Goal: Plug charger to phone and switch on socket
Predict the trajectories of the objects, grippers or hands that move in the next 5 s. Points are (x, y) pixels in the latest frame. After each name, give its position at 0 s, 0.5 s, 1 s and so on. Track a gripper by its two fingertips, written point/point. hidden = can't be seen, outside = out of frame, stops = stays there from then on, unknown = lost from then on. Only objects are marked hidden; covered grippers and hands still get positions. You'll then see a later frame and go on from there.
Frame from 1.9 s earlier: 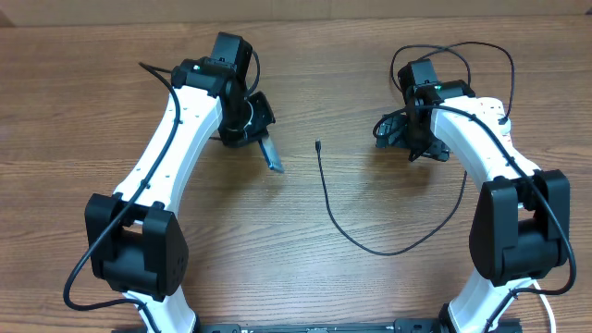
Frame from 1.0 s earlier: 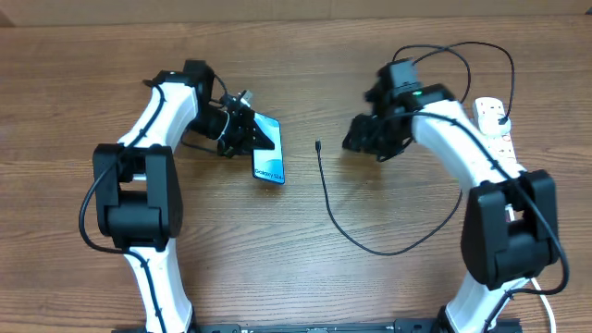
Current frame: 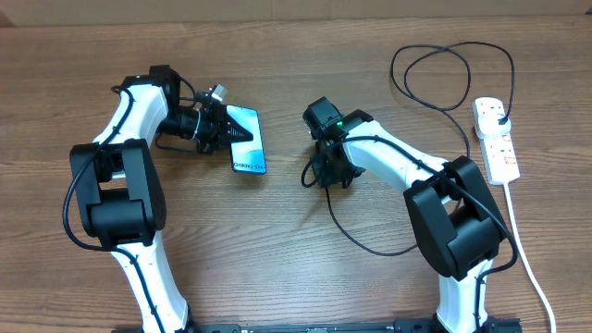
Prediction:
Galaxy S24+ smartphone: (246, 140) (245, 141) (244, 142) (244, 141) (244, 140) (242, 137) (235, 132) (237, 151) (235, 145) (233, 136) (250, 129)
black charger cable plug: (319, 148) (346, 155) (343, 147) (343, 147) (344, 147) (342, 152) (336, 163) (291, 199) (280, 200) (272, 199) (267, 196)
robot's left gripper: (250, 137)/(251, 137) (249, 139)/(250, 138) (249, 140)/(249, 140) (249, 138)/(249, 138) (249, 137)/(249, 137) (250, 136)/(250, 136) (239, 126)/(239, 126) (242, 145)/(242, 145) (242, 145)/(242, 145) (239, 129)/(239, 129) (261, 130)/(261, 129)
robot's right gripper: (326, 181)/(341, 176) (352, 193)/(372, 186) (341, 162)/(358, 159) (343, 159)/(351, 158) (346, 159)/(347, 159) (347, 161)/(347, 161) (336, 169)/(336, 169) (295, 208)/(295, 208) (276, 217)/(276, 216) (273, 205)/(273, 205) (266, 202)/(266, 202)

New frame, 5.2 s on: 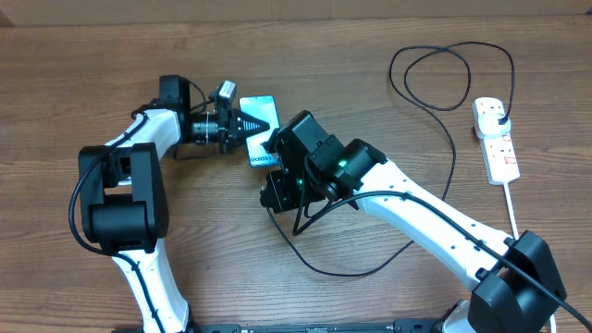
Galaxy S24+ smartphone: (261, 130) (258, 122) (257, 115) (254, 90) (253, 81) (259, 68) (263, 63) stops
black charger cable plug: (264, 196) (258, 185) (257, 167) (259, 148) (275, 129) (273, 128) (272, 126) (271, 121) (273, 120) stops
robot's left gripper: (267, 124)/(267, 124) (265, 117)/(265, 117) (265, 116)/(265, 116) (259, 79)/(259, 79) (259, 77)/(259, 76) (265, 63)/(265, 62) (268, 59)/(268, 58) stops
robot's right gripper: (267, 202)/(267, 202) (260, 190)/(260, 190) (257, 169)/(257, 169) (260, 155)/(260, 155) (282, 132)/(282, 132) (274, 135)/(274, 135) (274, 133)/(274, 133) (273, 130)/(273, 130) (272, 128)/(272, 128) (274, 128)/(274, 128) (278, 125)/(278, 125)

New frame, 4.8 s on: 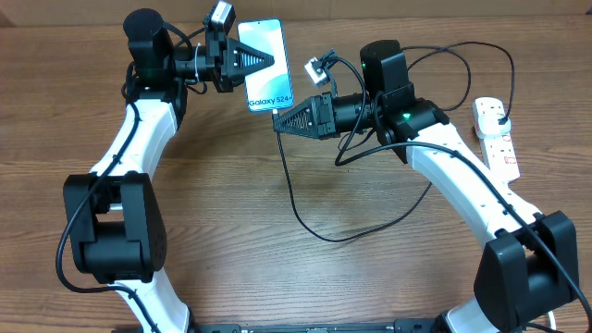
black charger cable plug: (276, 118) (276, 118) (276, 118) (276, 118) (276, 118) (275, 118) (275, 117) (274, 115) (275, 112) (275, 109) (275, 105)
robot's right gripper: (278, 125)/(278, 125) (279, 125)/(279, 125) (279, 124)/(279, 124) (279, 125)/(279, 125) (279, 125)/(279, 125) (279, 124)/(279, 124) (279, 124)/(279, 124) (278, 119)/(278, 119) (277, 115)/(277, 115) (277, 112)/(277, 112) (277, 104)/(277, 104)

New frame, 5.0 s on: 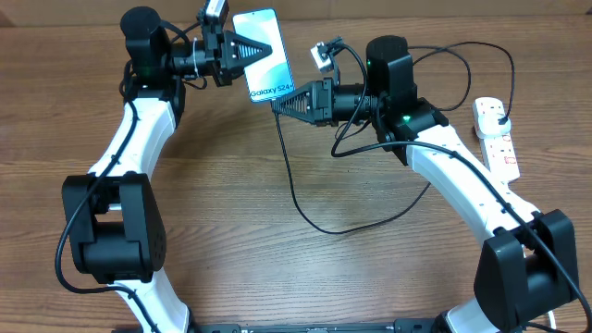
Galaxy S24+ smartphone: (264, 56) (278, 67) (278, 68) (277, 68) (277, 68) (277, 68) (274, 65) (271, 62) stops
black charger cable plug: (275, 105) (282, 119) (280, 122) (280, 122) (280, 122) (280, 121) (279, 119) (278, 117) stops
robot's left gripper: (271, 52)/(271, 51) (283, 63)/(283, 62) (283, 64)/(283, 64) (283, 64)/(283, 64) (283, 65)/(283, 64) (283, 64)/(283, 64) (280, 62)/(280, 62) (279, 60)/(279, 59) stops
robot's right gripper: (277, 104)/(277, 104) (297, 83)/(305, 89) (303, 109)/(300, 112) (287, 124)/(289, 128) (279, 128)/(281, 129) (280, 127)/(280, 127) (277, 123)/(277, 123) (277, 119)/(277, 120) stops

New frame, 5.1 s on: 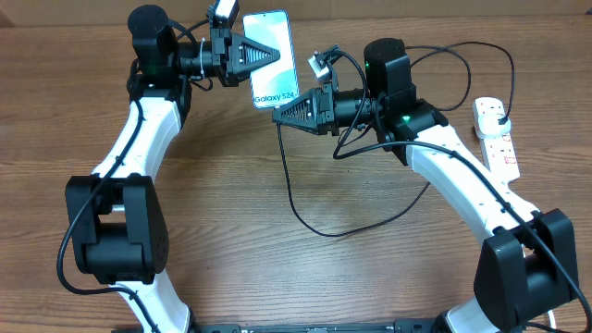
Galaxy S24+ smartphone: (271, 59) (271, 59) (280, 67) (286, 72) (293, 75) (300, 78) (307, 86) (315, 99) (320, 109) (314, 115) (300, 124)
black charger cable plug: (278, 114) (278, 113) (284, 121) (288, 127) (293, 131) (299, 134) (304, 140) (310, 148) (314, 156) (309, 161) (297, 168)
robot's left gripper: (279, 57)/(279, 56) (279, 56)/(279, 56) (293, 67)/(293, 66) (293, 68)/(293, 68) (299, 70)/(299, 70) (308, 75)/(308, 75) (308, 78)/(308, 73) (279, 68)/(275, 57) (234, 58)/(229, 49) (230, 98)/(225, 79) (208, 163)/(222, 130)
robot's right gripper: (277, 116)/(277, 116) (277, 115)/(277, 115) (274, 100)/(287, 110) (287, 101)/(302, 108) (297, 104)/(305, 106) (299, 105)/(303, 105) (300, 106)/(300, 106) (304, 116)/(304, 116) (321, 130)/(321, 130) (309, 140)/(309, 140) (298, 145)/(299, 145)

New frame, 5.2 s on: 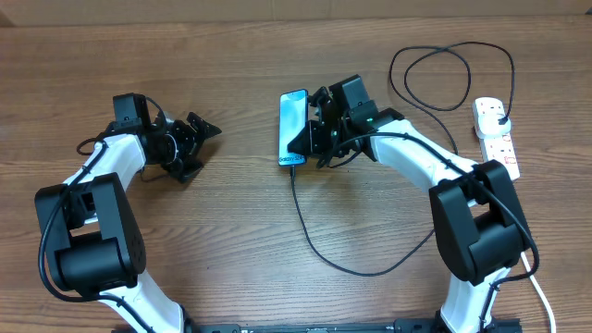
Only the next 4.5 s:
Galaxy S24+ smartphone: (293, 128) (278, 132) (276, 135) (271, 139) (259, 143) (249, 146) stops
black charger cable plug: (292, 171) (278, 176) (274, 177) (270, 179) (264, 181) (260, 183) stops
robot's right gripper: (291, 149)/(292, 149) (276, 154)/(276, 154) (273, 157)/(274, 157) (269, 153)/(273, 154) (272, 157)/(274, 158) (302, 152)/(304, 152) (319, 148)/(352, 156) (326, 145)/(363, 151) stops

